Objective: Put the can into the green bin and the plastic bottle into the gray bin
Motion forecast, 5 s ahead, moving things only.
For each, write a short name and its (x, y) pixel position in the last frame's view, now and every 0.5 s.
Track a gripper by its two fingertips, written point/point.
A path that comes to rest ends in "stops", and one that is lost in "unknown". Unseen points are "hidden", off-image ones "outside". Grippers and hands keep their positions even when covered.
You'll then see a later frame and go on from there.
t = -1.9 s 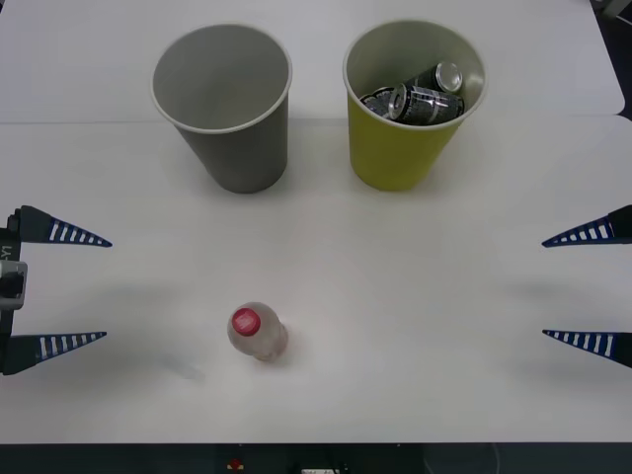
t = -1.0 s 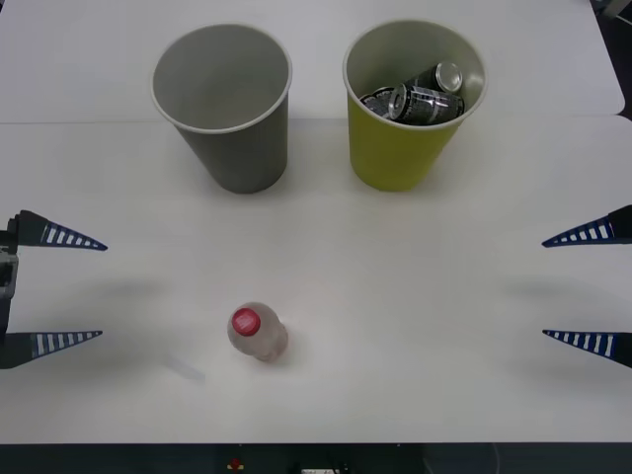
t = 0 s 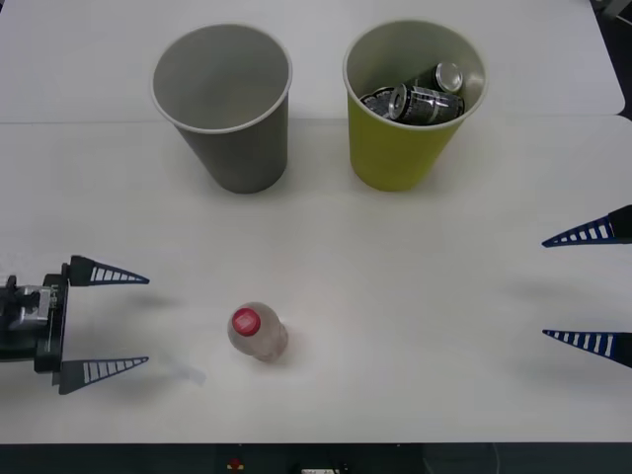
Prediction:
plastic bottle with red cap: (259, 332) (259, 332) (259, 332) (259, 332) (259, 332) (257, 329) (259, 325) (253, 305) (243, 274) (224, 239) (187, 185)
robot's left gripper: (143, 357)/(144, 285) (179, 371)/(178, 299) (216, 372)/(213, 302) (251, 370)/(245, 300) (270, 364)/(262, 296) (268, 341)/(265, 319) (268, 331)/(267, 320) (260, 314)/(259, 302) (249, 283)/(247, 272) (230, 250)/(227, 239) (190, 201)/(184, 191)

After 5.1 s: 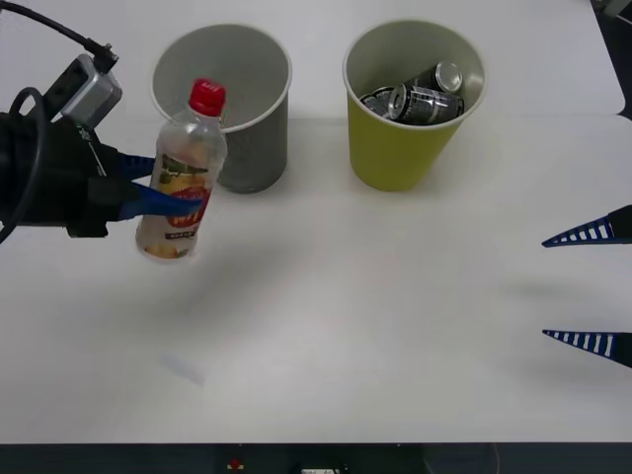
plastic bottle with red cap: (182, 178) (147, 100) (169, 38) (193, 43) (217, 48) (208, 114) (214, 127) (214, 123) (212, 114) (214, 118) (217, 124)
robot's left gripper: (186, 191)/(180, 182) (149, 108)/(143, 98) (171, 42)/(163, 33) (202, 34)/(194, 27) (222, 41)/(201, 21) (236, 51)/(192, 4) (214, 78)/(183, 31) (181, 122)/(164, 63) (158, 189)/(150, 116) (145, 280)/(143, 196) (158, 325)/(159, 238)

